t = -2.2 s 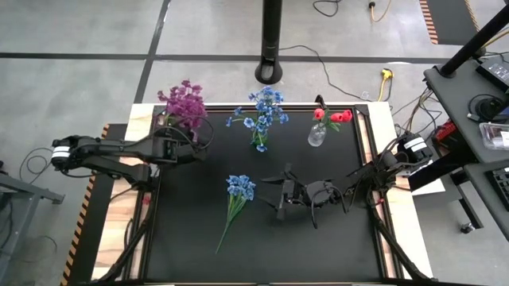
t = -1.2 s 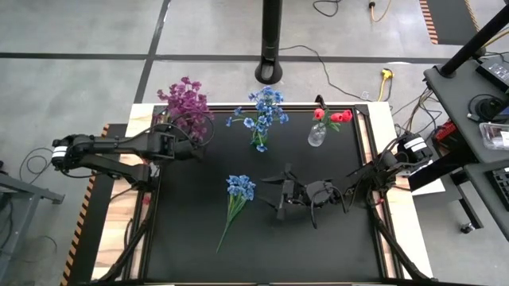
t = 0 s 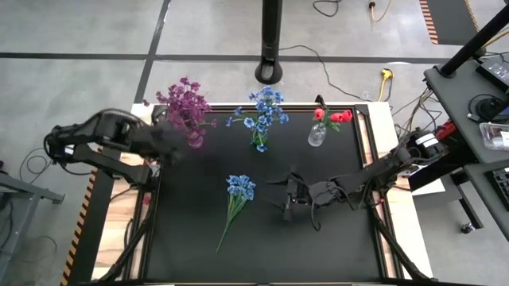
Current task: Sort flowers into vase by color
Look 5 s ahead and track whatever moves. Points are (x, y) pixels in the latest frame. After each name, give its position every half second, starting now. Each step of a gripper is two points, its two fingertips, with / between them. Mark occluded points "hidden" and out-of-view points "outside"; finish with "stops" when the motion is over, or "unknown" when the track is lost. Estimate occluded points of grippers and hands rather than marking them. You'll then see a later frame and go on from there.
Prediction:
blue flower bunch: (238, 200) (238, 200) (238, 200) (238, 200) (240, 200) (240, 200) (242, 201) (249, 202) (261, 205) (275, 206) (290, 208)
left gripper: (172, 124)/(189, 140) (188, 183)/(208, 189) (212, 202)/(235, 207) (219, 205)/(241, 212) (224, 204)/(243, 211) (227, 207)/(241, 212) (234, 211)/(238, 213) (236, 211)/(240, 214) (244, 211)/(248, 214) (254, 211)/(256, 214) (263, 212)/(265, 215)
right gripper: (266, 182)/(263, 199) (293, 195)/(288, 211) (309, 191)/(297, 205) (308, 190)/(297, 204) (306, 192)/(296, 207) (303, 196)/(293, 211) (300, 200)/(291, 217) (302, 199)/(294, 215) (303, 199)/(296, 217) (306, 202)/(302, 225) (309, 205)/(308, 233)

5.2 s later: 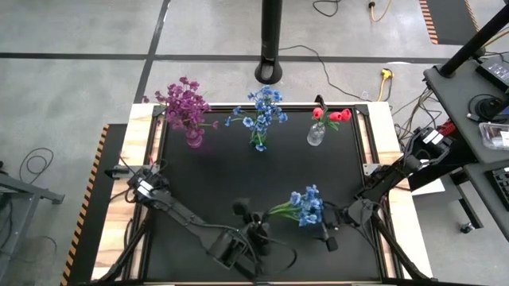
blue flower bunch: (296, 209) (306, 211) (292, 199) (284, 196) (283, 200) (283, 196) (284, 189) (287, 186) (287, 186) (287, 170) (290, 151)
left gripper: (267, 212)/(269, 215) (277, 216)/(278, 220) (262, 202)/(263, 206) (257, 199)/(258, 203) (260, 203)/(261, 206) (262, 200)/(262, 203) (267, 197)/(267, 200) (270, 195)/(271, 199) (268, 191)/(271, 201) (255, 186)/(260, 201) (242, 176)/(250, 190)
right gripper: (310, 206)/(311, 237) (310, 205)/(312, 236) (309, 201)/(310, 226) (306, 199)/(307, 221) (299, 194)/(300, 218) (289, 187)/(291, 213) (284, 185)/(288, 210) (280, 187)/(284, 208) (279, 194)/(280, 201) (282, 180)/(281, 183) (285, 158)/(284, 162)

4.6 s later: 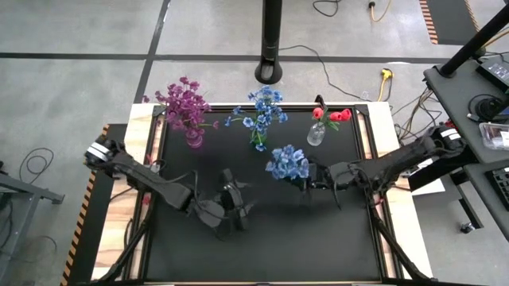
blue flower bunch: (287, 166) (290, 147) (284, 125) (279, 116) (277, 113) (274, 110) (269, 116) (268, 121) stops
left gripper: (251, 185)/(258, 201) (240, 173)/(248, 188) (228, 168)/(237, 182) (225, 168)/(235, 181) (225, 168)/(235, 181) (225, 168)/(235, 181) (225, 168)/(235, 181) (225, 168)/(235, 181) (225, 168)/(235, 181) (224, 179)/(232, 194) (214, 202)/(221, 219)
right gripper: (282, 176)/(282, 180) (286, 154)/(284, 157) (278, 133)/(276, 137) (272, 126)/(270, 129) (269, 124)/(268, 127) (267, 122)/(266, 126) (265, 125)/(263, 129) (266, 125)/(263, 132) (274, 121)/(266, 138) (283, 122)/(274, 144) (302, 145)/(299, 170)

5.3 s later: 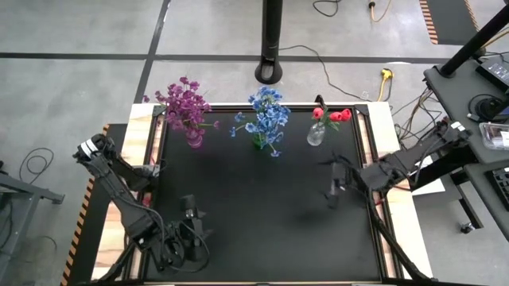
left gripper: (206, 214)/(213, 231) (208, 200)/(213, 212) (210, 187)/(212, 193) (209, 177)/(209, 180) (203, 171)/(203, 174) (196, 158)/(197, 160) (192, 146)/(194, 149) stops
right gripper: (318, 164)/(317, 191) (318, 161)/(319, 187) (319, 158)/(320, 182) (321, 153)/(322, 176) (327, 148)/(327, 171) (331, 148)/(329, 168) stops

